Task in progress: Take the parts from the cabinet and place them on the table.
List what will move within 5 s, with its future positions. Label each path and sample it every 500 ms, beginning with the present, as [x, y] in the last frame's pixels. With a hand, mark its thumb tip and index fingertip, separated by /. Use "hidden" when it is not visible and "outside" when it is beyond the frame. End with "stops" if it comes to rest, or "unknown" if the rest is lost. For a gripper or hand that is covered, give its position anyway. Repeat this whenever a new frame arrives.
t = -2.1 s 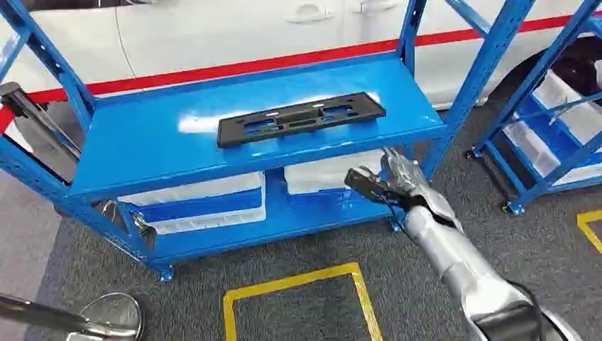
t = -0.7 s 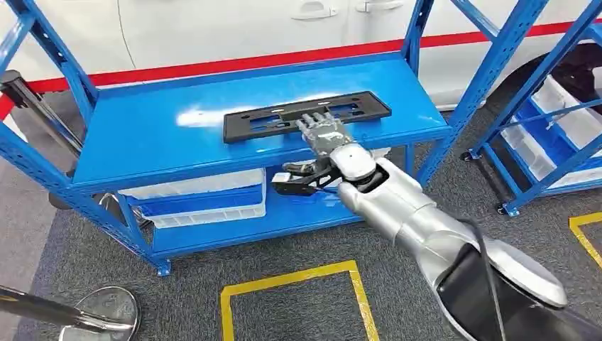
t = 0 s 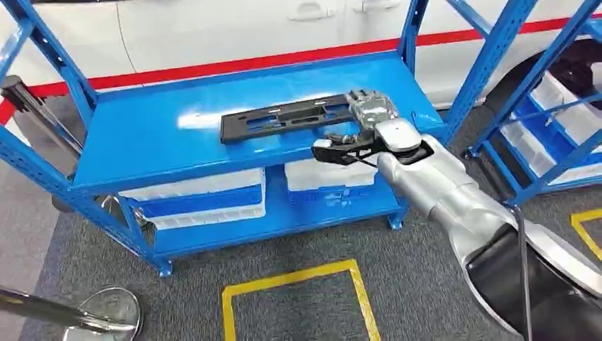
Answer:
black license plate holder: [304, 117] [315, 117] [314, 118] [313, 120] [308, 118] [309, 122] [304, 128] [300, 135] [299, 141] [290, 146] [283, 150]
right robot hand: [325, 138]/[348, 95] [317, 143]/[335, 103] [315, 152]/[332, 111] [313, 160]/[328, 120] [311, 165]/[326, 126] [311, 167]/[326, 127] [314, 168]/[327, 128] [316, 170]/[327, 129] [310, 172]/[322, 133] [309, 179]/[319, 138] [309, 182]/[320, 142]

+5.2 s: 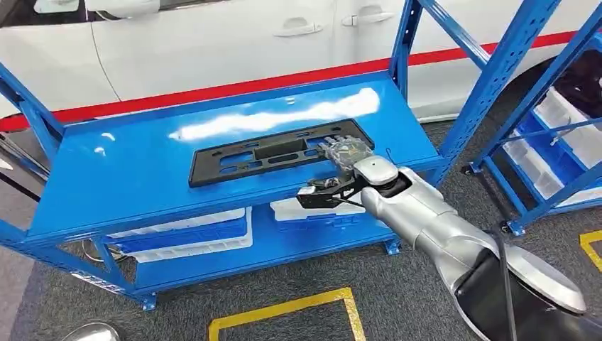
black license plate holder: [280, 152] [277, 159] [274, 167] [273, 176] [272, 184] [276, 187] [287, 163] [297, 139] [305, 119] [300, 98] [271, 86]
right robot hand: [309, 183]/[320, 144] [301, 187]/[309, 148] [292, 191]/[298, 152] [291, 198]/[297, 160] [290, 206]/[296, 167] [296, 209]/[298, 167] [312, 177]/[309, 142] [329, 145]/[321, 117] [339, 118]/[328, 96] [337, 99]/[323, 75] [314, 89]/[295, 57]

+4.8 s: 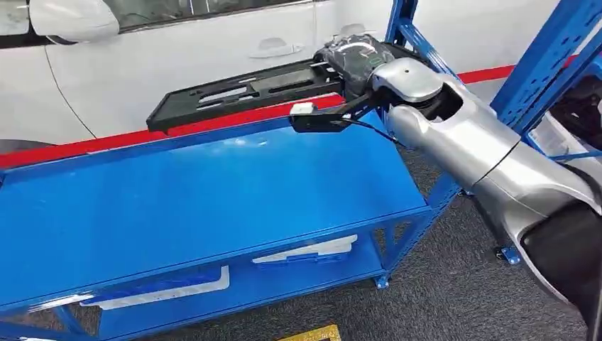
black license plate holder: [290, 83] [246, 90] [218, 100] [213, 110] [224, 112] [235, 114] [243, 113] [242, 119] [250, 119] [256, 118] [260, 116]
right robot hand: [331, 88]/[315, 58] [292, 91]/[270, 56] [272, 95]/[245, 59] [270, 103]/[243, 68] [281, 104]/[255, 71] [291, 105]/[266, 74] [298, 105]/[273, 76] [295, 109]/[269, 80] [302, 106]/[276, 78] [307, 105]/[281, 78] [308, 104]/[284, 78]

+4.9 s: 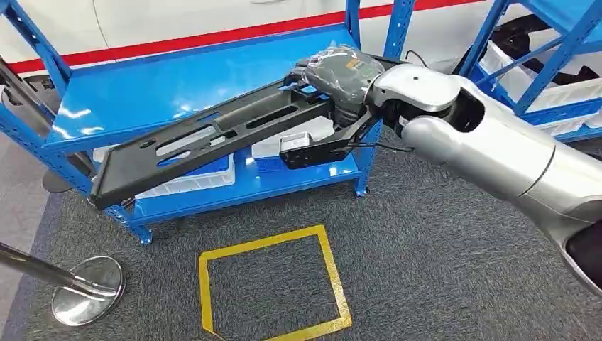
black license plate holder: [261, 117] [256, 112] [259, 106] [288, 97] [317, 86] [329, 74] [345, 72] [373, 61] [391, 50] [397, 39] [389, 24]
right robot hand: [310, 105]/[286, 78] [299, 102]/[275, 77] [296, 100]/[274, 75] [323, 93]/[307, 70] [353, 84]/[338, 61] [366, 74]/[351, 52] [379, 71]/[365, 50] [406, 60]/[391, 40] [422, 49]/[407, 28] [428, 37]/[413, 14] [423, 21]/[407, 4]

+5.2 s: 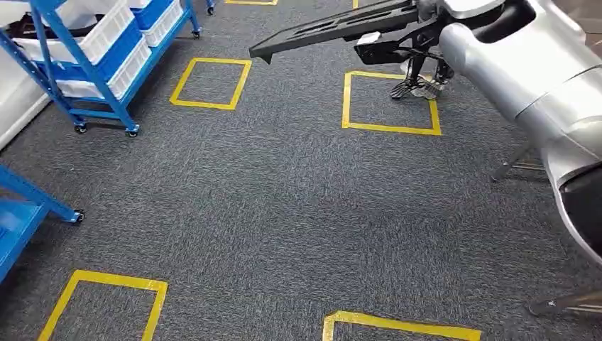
black license plate holder: [386, 19] [388, 20] [390, 20] [388, 25] [391, 19] [398, 13] [406, 15] [412, 20] [404, 30] [400, 37] [400, 41]
right robot hand: [420, 15]/[404, 0] [424, 16]/[408, 0] [428, 17]/[412, 0] [427, 22]/[412, 2] [435, 22]/[421, 1] [444, 21]/[433, 0] [450, 23]/[440, 1] [453, 26]/[443, 3] [441, 35]/[430, 9] [433, 41]/[420, 15] [432, 44]/[418, 20]

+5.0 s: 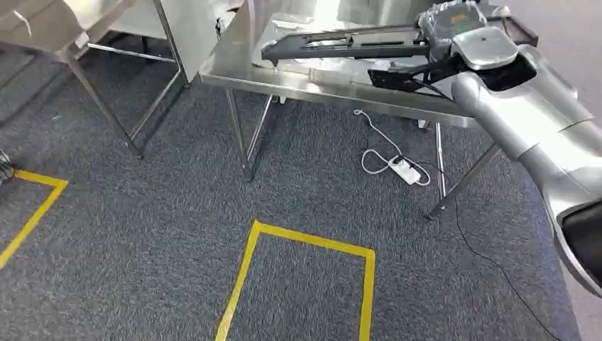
black license plate holder: [400, 41] [404, 45] [402, 47] [397, 54] [392, 61] [372, 69] [358, 70] [355, 69] [360, 69] [367, 69] [369, 68]
right robot hand: [432, 44]/[418, 20] [434, 48]/[421, 23] [431, 50]/[417, 25] [426, 56]/[412, 31] [421, 62]/[408, 36] [401, 68]/[388, 44] [387, 70]/[374, 46] [385, 67]/[372, 41] [391, 66]/[377, 42] [397, 67]/[384, 44] [400, 67]/[387, 44]

